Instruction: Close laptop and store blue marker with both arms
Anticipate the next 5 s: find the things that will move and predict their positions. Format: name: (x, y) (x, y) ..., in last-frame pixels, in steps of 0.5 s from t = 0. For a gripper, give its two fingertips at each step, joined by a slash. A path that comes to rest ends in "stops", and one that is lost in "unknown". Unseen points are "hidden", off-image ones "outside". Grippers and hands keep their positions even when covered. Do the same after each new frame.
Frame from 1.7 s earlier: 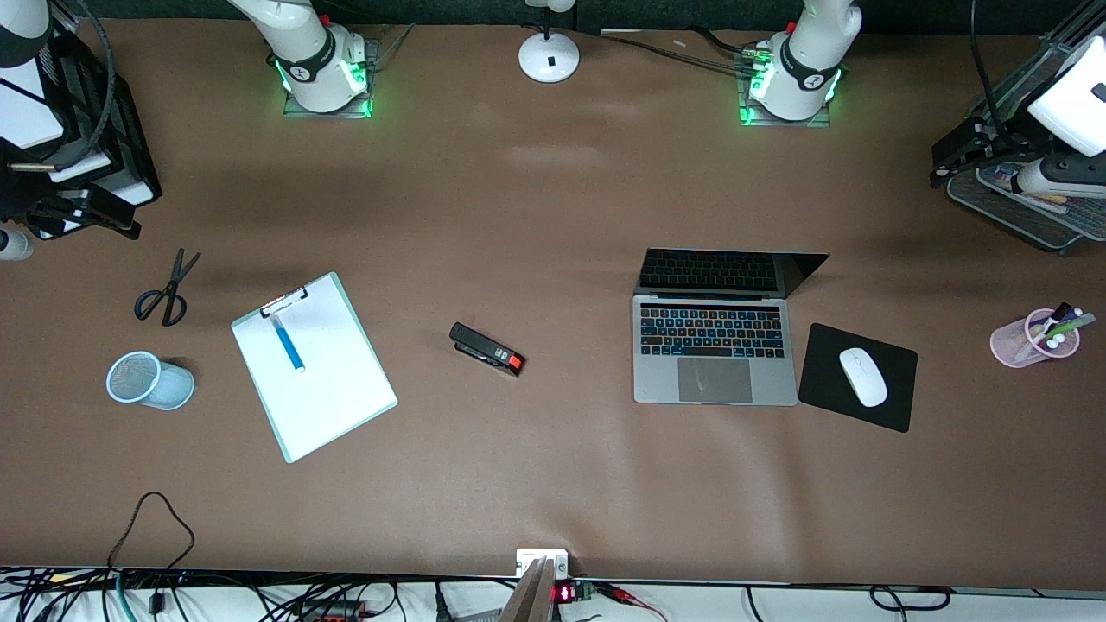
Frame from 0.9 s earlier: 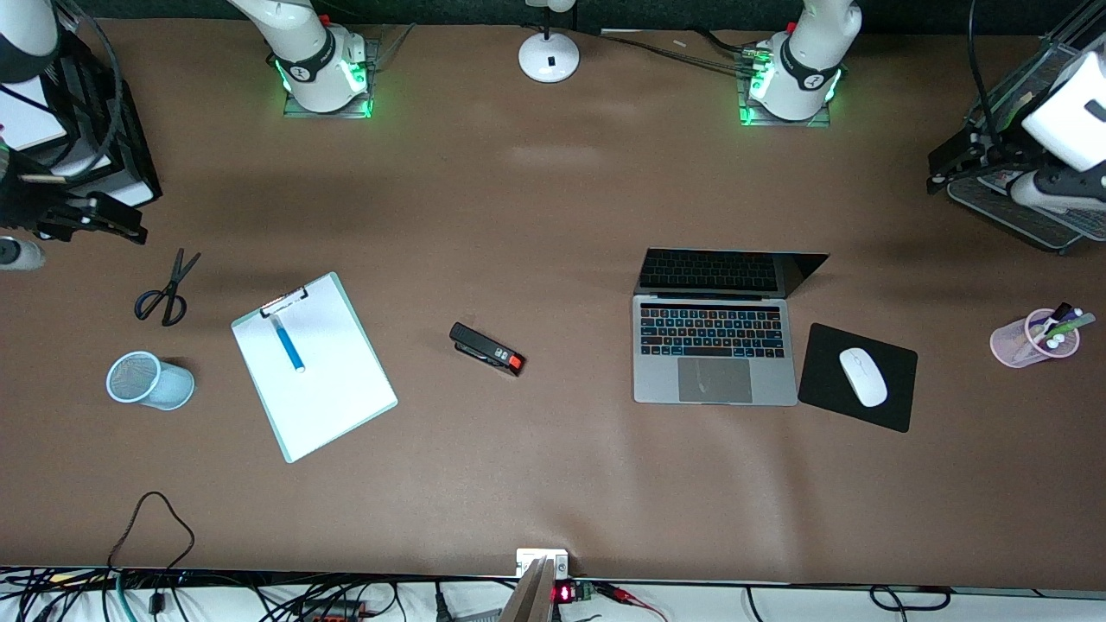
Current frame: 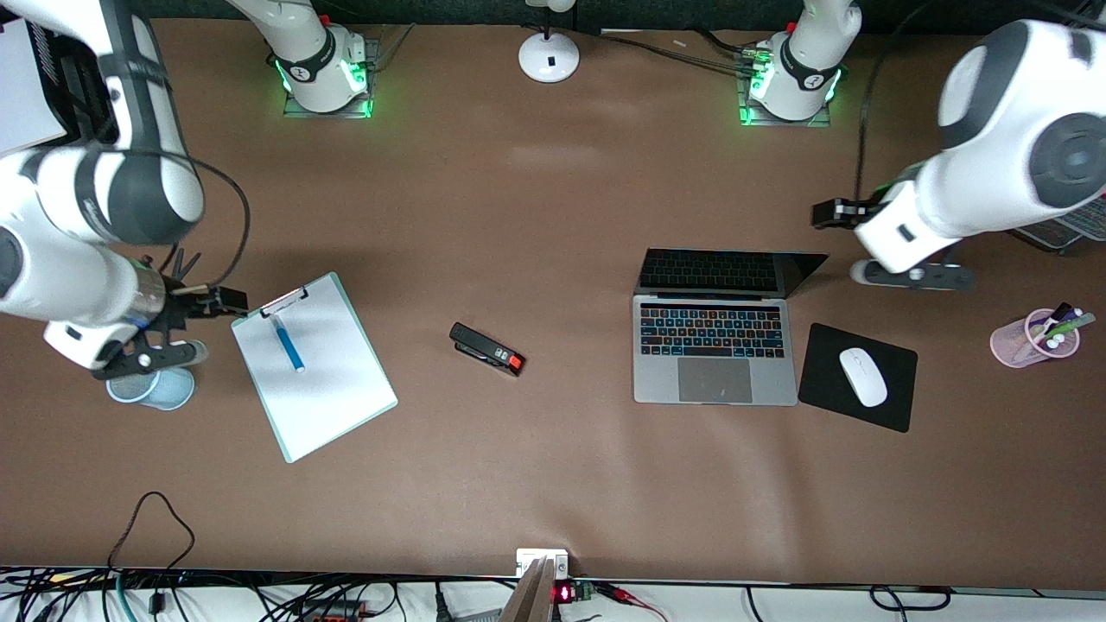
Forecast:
silver laptop: (719, 325) (719, 325) (719, 325) (719, 325) (719, 325) (717, 332) (715, 344) stops
robot's left gripper: (817, 223)/(878, 226) (764, 219)/(819, 220) (745, 226)/(798, 227) (728, 234)/(779, 237) (720, 238)/(771, 241) (713, 257)/(763, 261) (711, 284)/(762, 287) (702, 318)/(749, 320) (701, 350)/(747, 351) (704, 366)/(748, 366) (699, 380)/(742, 380)
robot's right gripper: (186, 325)/(242, 313) (218, 362)/(266, 341) (242, 377)/(288, 357) (265, 374)/(307, 356) (270, 371)/(305, 357) (275, 368)/(307, 355) (281, 367)/(300, 360) stops

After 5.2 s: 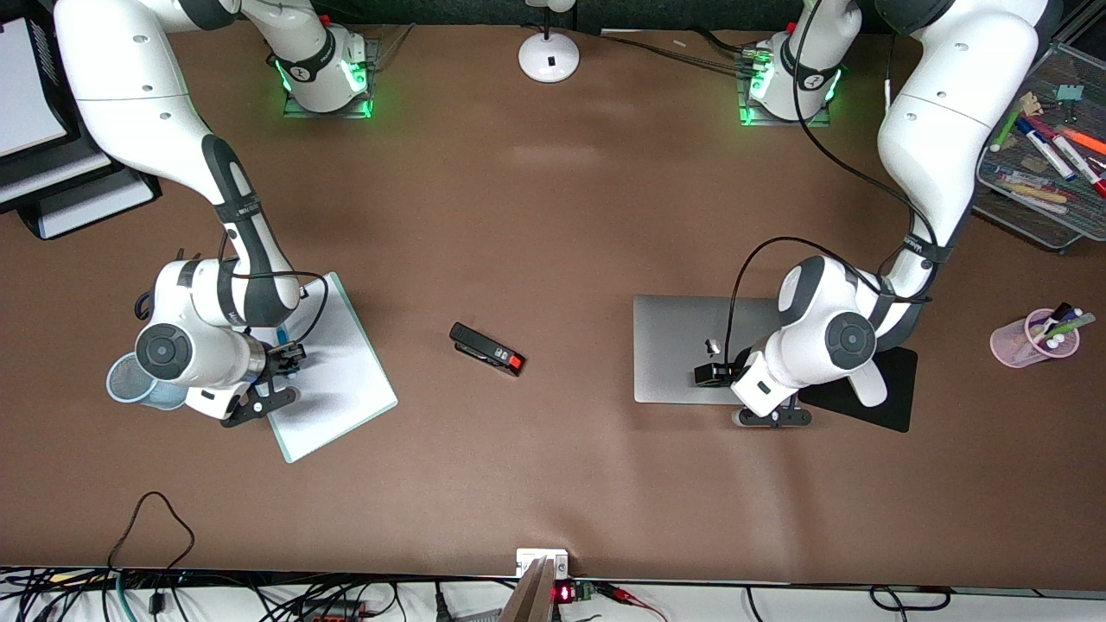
blue marker: (287, 342) (208, 371) (123, 396) (112, 406) (128, 378) (137, 350) (137, 347) (135, 352) (136, 357) (139, 363) (144, 372)
robot's left gripper: (700, 381)/(743, 381) (715, 387)/(761, 387) (798, 375)/(851, 372) (896, 342)/(960, 343) (969, 283)/(1044, 282) (968, 225)/(1048, 227) (971, 219)/(1048, 223) (969, 208)/(1047, 211) (961, 201)/(1039, 206) (933, 191)/(1011, 199) (931, 182)/(1008, 190)
robot's right gripper: (285, 370)/(293, 367) (252, 384)/(261, 380) (174, 401)/(184, 394) (127, 420)/(136, 409) (147, 393)/(151, 382) (152, 348)/(152, 338) (153, 333)/(153, 324) (156, 345)/(156, 336) (147, 352)/(147, 343) (149, 356)/(150, 347) (116, 378)/(126, 344)

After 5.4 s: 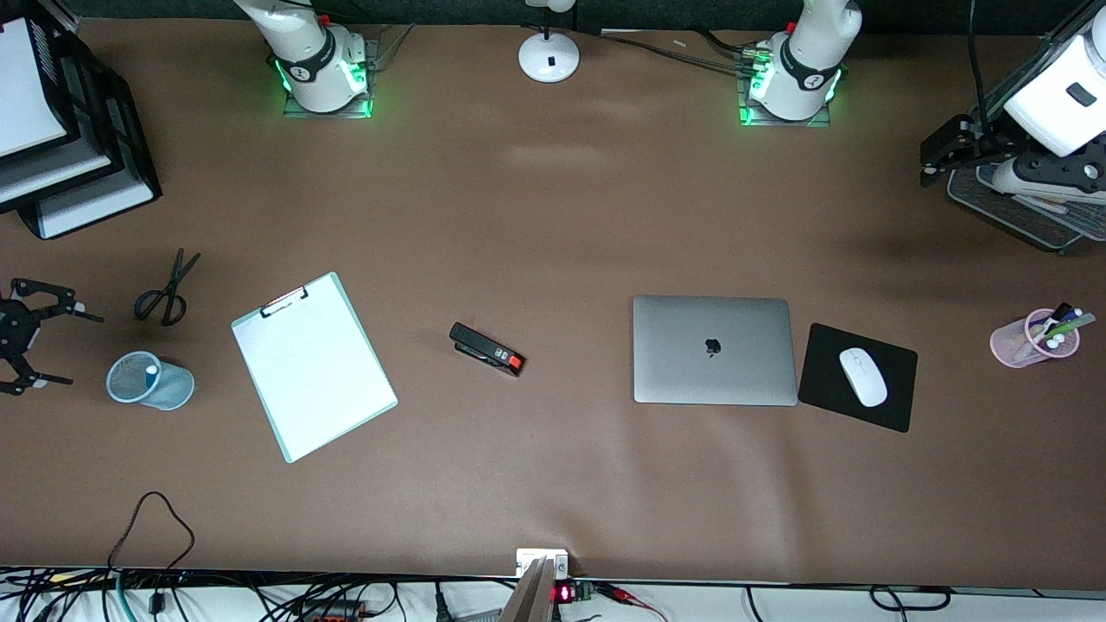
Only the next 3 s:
robot's right gripper: (75, 379)/(103, 323) (87, 337)/(130, 288) (124, 296)/(177, 269) (73, 230)/(137, 223) (53, 200)/(122, 199) (59, 193)/(126, 196) unknown

